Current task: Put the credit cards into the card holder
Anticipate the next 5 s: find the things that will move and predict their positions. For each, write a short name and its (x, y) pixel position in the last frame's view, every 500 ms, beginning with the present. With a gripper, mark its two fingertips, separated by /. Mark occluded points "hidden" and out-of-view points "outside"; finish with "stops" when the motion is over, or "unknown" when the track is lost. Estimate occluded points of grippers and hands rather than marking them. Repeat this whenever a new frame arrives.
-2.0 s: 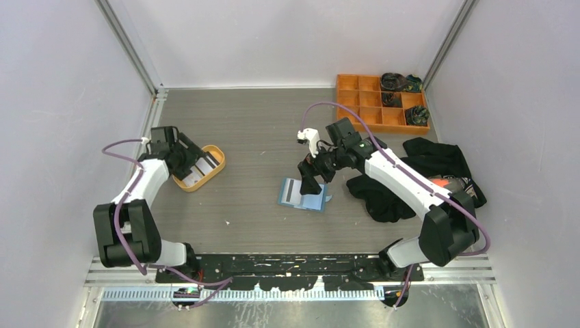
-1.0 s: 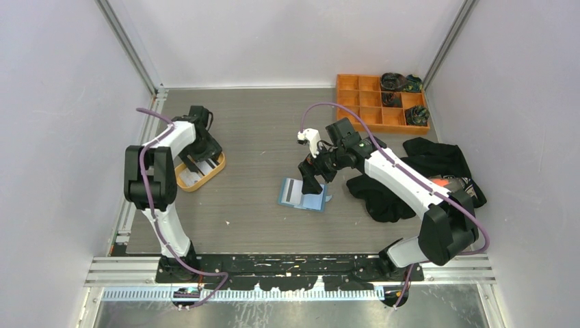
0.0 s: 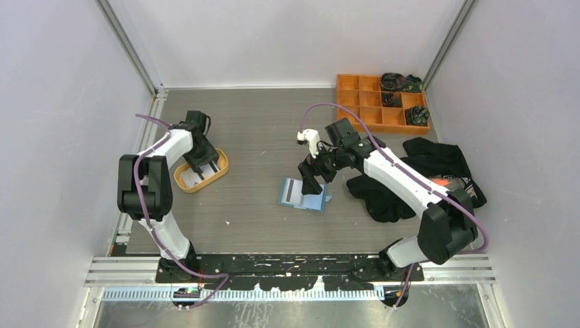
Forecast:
orange oval tray: (201, 170) (201, 170) (202, 171) (207, 171) (231, 169) (249, 168) stops
robot's left gripper: (203, 171)/(214, 164) (203, 170)/(213, 162) (204, 172)/(214, 163) (213, 169)/(222, 160) (242, 168)/(251, 160) (257, 166)/(265, 158) (257, 165)/(265, 156) (258, 164)/(266, 155) (242, 163)/(257, 151) (224, 166)/(242, 157) (221, 185)/(239, 176)
robot's right gripper: (303, 192)/(314, 175) (300, 194)/(310, 177) (249, 178)/(259, 166) (235, 168)/(244, 163) (255, 165)/(264, 162) (264, 160)/(272, 159) (263, 164)/(270, 163) (263, 166)/(265, 166) (263, 163)/(264, 163) (260, 164)/(263, 164) (253, 167)/(257, 167)

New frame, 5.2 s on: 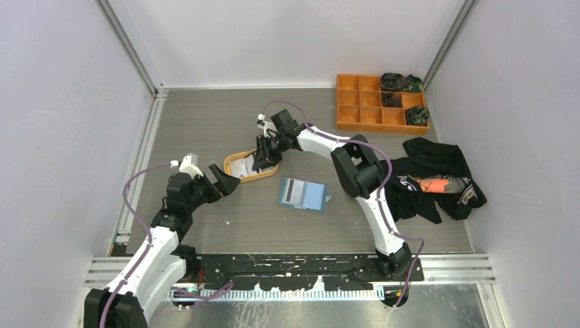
black credit card: hidden hidden hidden hidden hidden (263, 160) (264, 158) (266, 155) (272, 153) (289, 158) (303, 162)
robot's left gripper: (221, 187)/(238, 179) (220, 192)/(238, 184) (220, 192)/(238, 184) (221, 193)/(238, 184) (221, 193)/(238, 185) (221, 193)/(238, 185) (221, 193)/(238, 185) (222, 193)/(238, 184) (232, 193)/(243, 183) (252, 185)/(259, 185) (284, 184)/(292, 189)
robot's right gripper: (254, 169)/(257, 169) (258, 164)/(260, 165) (257, 164)/(260, 165) (250, 167)/(253, 168) (253, 166)/(253, 166) (256, 163)/(258, 163) (258, 160)/(260, 161) (265, 158)/(265, 158) (271, 153)/(271, 153) (292, 155)/(292, 155) (307, 164)/(307, 164)

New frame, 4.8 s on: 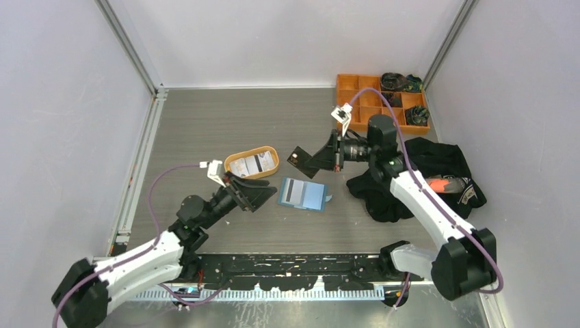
black credit card: (303, 162) (304, 162) (304, 168) (300, 178) (295, 190) (293, 196) (294, 196) (294, 196) (289, 198) (282, 201) (278, 202)
robot's left gripper: (269, 182)/(276, 188) (294, 172)/(299, 177) (293, 162)/(295, 164) (280, 158)/(280, 158) (284, 182)/(285, 183) (297, 193)/(297, 194) (292, 192)/(295, 202) (284, 192)/(289, 201) (291, 191)/(292, 192) (275, 198)/(275, 198) (275, 204)/(276, 204)
robot's right gripper: (305, 163)/(305, 163) (306, 164)/(306, 164) (304, 168)/(304, 168) (305, 181)/(306, 172) (305, 196)/(305, 184) (300, 201)/(300, 192) (299, 199)/(299, 199) (298, 192)/(298, 192) (298, 192)/(298, 191) (319, 213)/(317, 189) (324, 227)/(322, 224)

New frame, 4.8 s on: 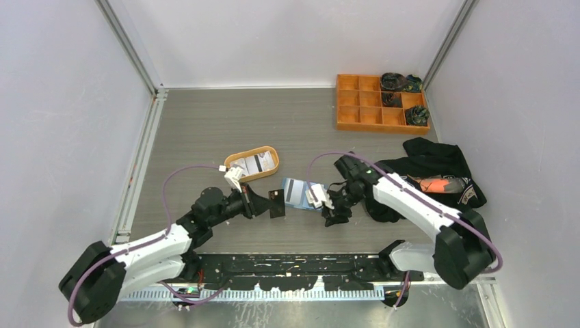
black credit card: (276, 203) (282, 199) (288, 195) (294, 190) (295, 189) (296, 188) (298, 189) (300, 189) stops
robot's left gripper: (273, 202)/(274, 202) (282, 203)/(282, 203) (291, 187)/(291, 187) (292, 189)/(292, 189) (290, 186)/(291, 186) (293, 187)/(293, 186) (296, 189)/(296, 189) (298, 190)/(298, 189) stops
robot's right gripper: (325, 225)/(322, 216) (321, 226)/(320, 224) (324, 208)/(324, 207) (323, 196)/(323, 193) (318, 196)/(321, 193) (319, 195)/(322, 192) (319, 195)/(322, 192) (318, 192)/(323, 189) (322, 182)/(328, 179) stops

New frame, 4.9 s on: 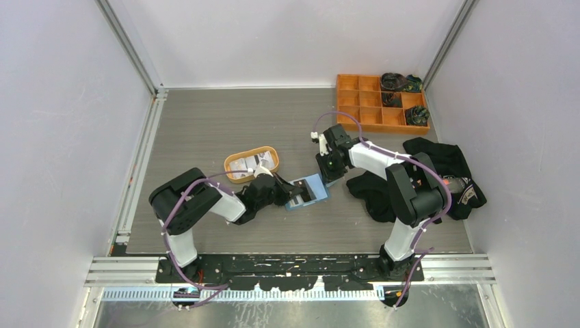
robot's left gripper: (301, 190)/(302, 190) (304, 190)/(305, 189) (304, 190)/(305, 188) (305, 191)/(306, 189) (305, 190)/(307, 188) (305, 190)/(306, 188) (303, 190)/(305, 189) (289, 183)/(292, 183) (238, 182)/(258, 187) (232, 188)/(254, 192) (231, 175)/(257, 181)
robot's right gripper: (324, 183)/(327, 182) (322, 184)/(327, 182) (312, 207)/(313, 205) (298, 199)/(298, 199) (299, 196)/(299, 196) (309, 191)/(309, 191) (316, 183)/(316, 182) (315, 181)/(316, 179) (318, 171)/(334, 154) (310, 170)/(323, 160) (310, 171)/(323, 165)

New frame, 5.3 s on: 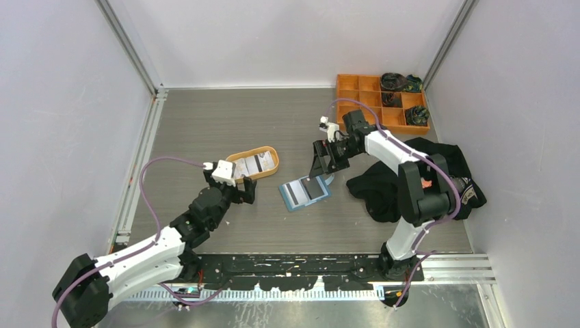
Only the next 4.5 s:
robot's left gripper: (230, 173)/(256, 180) (228, 175)/(254, 181) (228, 175)/(254, 181) (228, 174)/(254, 181) (228, 174)/(254, 181) (260, 186)/(265, 187) (289, 192)/(292, 193) (303, 188)/(304, 188) (306, 186)/(306, 186) (301, 188)/(302, 188)
robot's right gripper: (311, 176)/(326, 173) (310, 180)/(324, 178) (311, 183)/(319, 183) (313, 187)/(322, 186) (311, 187)/(320, 186) stops

